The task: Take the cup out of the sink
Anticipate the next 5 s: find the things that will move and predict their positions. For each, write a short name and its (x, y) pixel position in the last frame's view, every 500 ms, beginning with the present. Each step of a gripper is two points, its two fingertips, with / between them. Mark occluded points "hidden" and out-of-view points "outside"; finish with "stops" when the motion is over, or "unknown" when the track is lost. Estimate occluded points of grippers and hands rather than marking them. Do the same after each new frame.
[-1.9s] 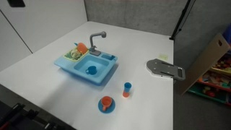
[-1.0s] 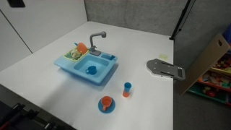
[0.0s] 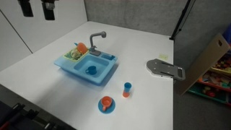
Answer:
gripper: (49, 21)/(30, 18) (57, 25)/(39, 21) (67, 33)/(53, 29) (79, 41)/(67, 37) (87, 52)/(77, 46) (90, 62)/(81, 56) (92, 67)/(83, 61) (92, 67)/(83, 61) (93, 68)/(85, 63) (93, 68)/(86, 63) (96, 67)/(89, 62)

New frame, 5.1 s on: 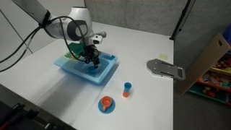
blue cup with handle: (92, 70) (92, 70) (92, 70) (91, 67) (86, 62) (77, 59) (69, 55) (65, 56) (62, 56) (59, 55) (57, 56)
gripper: (96, 68)/(90, 62) (97, 71)/(91, 65) (95, 71)/(91, 68) (95, 69)/(91, 66) (92, 62)/(88, 59) (84, 58)/(78, 55) (74, 56)/(66, 55) (70, 55)/(61, 55) (69, 56)/(60, 55) (64, 54)/(55, 54) (63, 55)/(54, 56)

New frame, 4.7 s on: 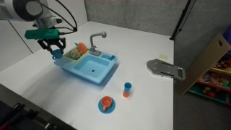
blue cup with handle: (57, 55) (58, 56) (58, 58) (59, 60) (61, 62) (58, 79) (56, 81) stops
gripper: (63, 54)/(53, 54) (63, 56)/(54, 57) (63, 59)/(54, 59) (64, 60)/(56, 60) (67, 60)/(56, 61) (68, 56)/(54, 58) (68, 55)/(54, 56) (67, 56)/(52, 56) (57, 55)/(41, 53) (51, 47)/(33, 43) (41, 29)/(20, 26)

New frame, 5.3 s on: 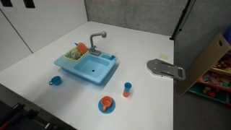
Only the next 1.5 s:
gripper: (29, 8)/(9, 7) outside outside outside

